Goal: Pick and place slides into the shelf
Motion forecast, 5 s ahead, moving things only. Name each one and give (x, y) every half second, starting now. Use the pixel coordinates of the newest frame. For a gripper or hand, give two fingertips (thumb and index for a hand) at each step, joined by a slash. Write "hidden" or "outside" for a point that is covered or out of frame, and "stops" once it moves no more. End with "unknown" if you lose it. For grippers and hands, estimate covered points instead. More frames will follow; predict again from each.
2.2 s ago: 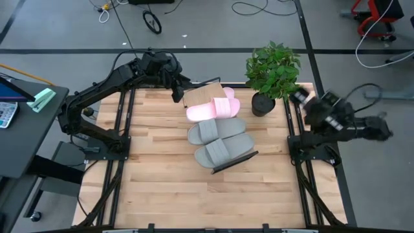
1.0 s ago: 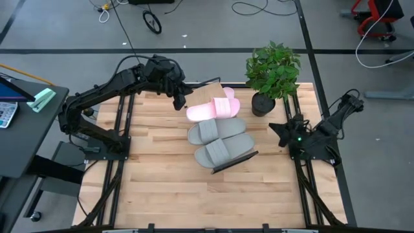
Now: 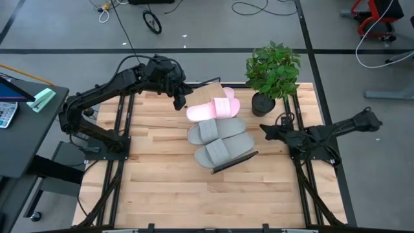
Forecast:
robot's right gripper: (260, 125)/(260, 125) (254, 123)/(254, 123) (247, 121)/(248, 122) (241, 119)/(244, 122) (240, 116)/(242, 123) (237, 113)/(239, 122) (232, 110)/(233, 120) (233, 110)/(234, 120) (232, 105)/(233, 115) (230, 113)/(231, 120) (243, 118)/(244, 124)

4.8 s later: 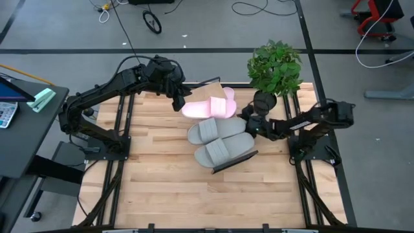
hand on the left: outside outside outside outside outside outside outside (171, 208)/(166, 191) (175, 205)/(170, 188) (179, 202)/(174, 186) (185, 207)/(181, 190)
robot's left gripper: (190, 90)/(191, 93) (190, 90)/(191, 93) (189, 88)/(190, 91) (197, 92)/(198, 95) (200, 78)/(201, 81) (202, 62)/(203, 65) (198, 53)/(199, 55) (193, 56)/(194, 57) (197, 64)/(197, 66) (198, 65)/(199, 67) (203, 68)/(203, 70)
robot's right gripper: (236, 115)/(237, 121) (252, 121)/(253, 126) (271, 114)/(274, 117) (275, 110)/(279, 110) (278, 92)/(283, 86) (298, 44)/(306, 38) (278, 44)/(287, 38) (280, 36)/(289, 33) (277, 34)/(285, 33) (271, 34)/(279, 33) (267, 35)/(275, 34)

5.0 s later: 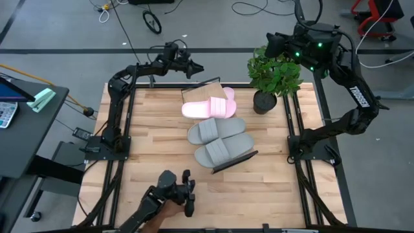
robot's left gripper: (203, 68)/(204, 70) (205, 61)/(205, 63) (181, 76)/(181, 76) (173, 108)/(173, 109) (176, 122)/(176, 123) (183, 120)/(183, 120) (196, 128)/(197, 128) (203, 130)/(203, 130) (210, 130)/(211, 131) (210, 130)/(211, 132) (211, 128)/(216, 136)
robot's right gripper: (267, 35)/(275, 34) (266, 36)/(273, 35) (267, 36)/(275, 35) (265, 38)/(273, 36) (265, 39)/(272, 37) (265, 39)/(272, 37) (265, 41)/(273, 39) (264, 45)/(272, 43) (260, 52)/(266, 48) (258, 55)/(264, 51) (257, 55)/(264, 51)

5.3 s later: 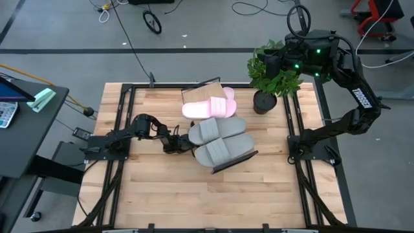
hand on the right: outside outside outside outside outside outside outside outside outside (309, 218)/(320, 207) (298, 185)/(311, 176)
robot's left gripper: (211, 127)/(216, 135) (210, 126)/(215, 133) (211, 125)/(215, 131) (214, 123)/(218, 130) (217, 127)/(218, 128) (217, 136)/(217, 136) (191, 129)/(192, 130) (175, 117)/(175, 118) (180, 98)/(181, 100) (183, 81)/(184, 82) (179, 74)/(180, 75)
robot's right gripper: (257, 56)/(263, 52) (257, 56)/(263, 52) (257, 56)/(263, 52) (257, 56)/(263, 52) (257, 56)/(263, 52) (256, 57)/(262, 53) (256, 60)/(261, 55) (245, 59)/(250, 54) (252, 33)/(257, 29) (259, 12)/(263, 11) (258, 9)/(262, 9)

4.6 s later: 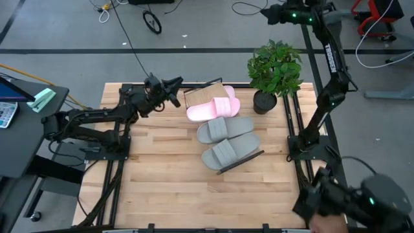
hand on the right: (309, 218)/(320, 207) (296, 177)/(309, 168) (287, 166)/(301, 159) (281, 171)/(296, 163) (280, 177)/(294, 169) outside outside outside outside outside outside
robot's left gripper: (182, 78)/(183, 79) (178, 73)/(180, 75) (178, 73)/(179, 74) (177, 73)/(179, 74) (177, 72)/(178, 73) (176, 71)/(177, 72) (178, 72)/(179, 73) (180, 75)/(181, 76) stops
robot's right gripper: (260, 11)/(265, 11) (258, 10)/(262, 11) (257, 16)/(261, 18) (246, 20)/(250, 21) (250, 3)/(254, 3) (247, 20)/(251, 16) (251, 73)/(256, 69) (264, 109)/(269, 107) (268, 123)/(273, 122) (258, 128)/(261, 132) (254, 114)/(257, 121)

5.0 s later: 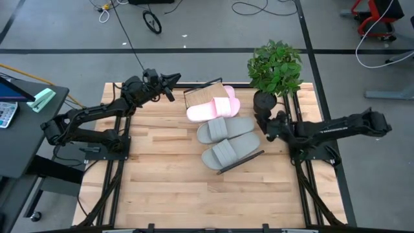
robot's left gripper: (180, 75)/(181, 75) (180, 75)/(181, 75) (180, 75)/(181, 76) (180, 76)/(181, 77) (181, 79)/(182, 80) (182, 79)/(182, 80) (182, 80)/(182, 80) (182, 80)/(182, 81) (182, 81)/(182, 81) (184, 84)/(184, 85) (184, 85)/(184, 85)
robot's right gripper: (254, 114)/(257, 121) (243, 111)/(246, 117) (243, 106)/(243, 112) (235, 107)/(237, 113) (231, 106)/(233, 112) (235, 109)/(235, 110) (237, 108)/(237, 108) (236, 102)/(236, 106) (231, 99)/(231, 105) (229, 102)/(229, 105) (234, 101)/(234, 101)

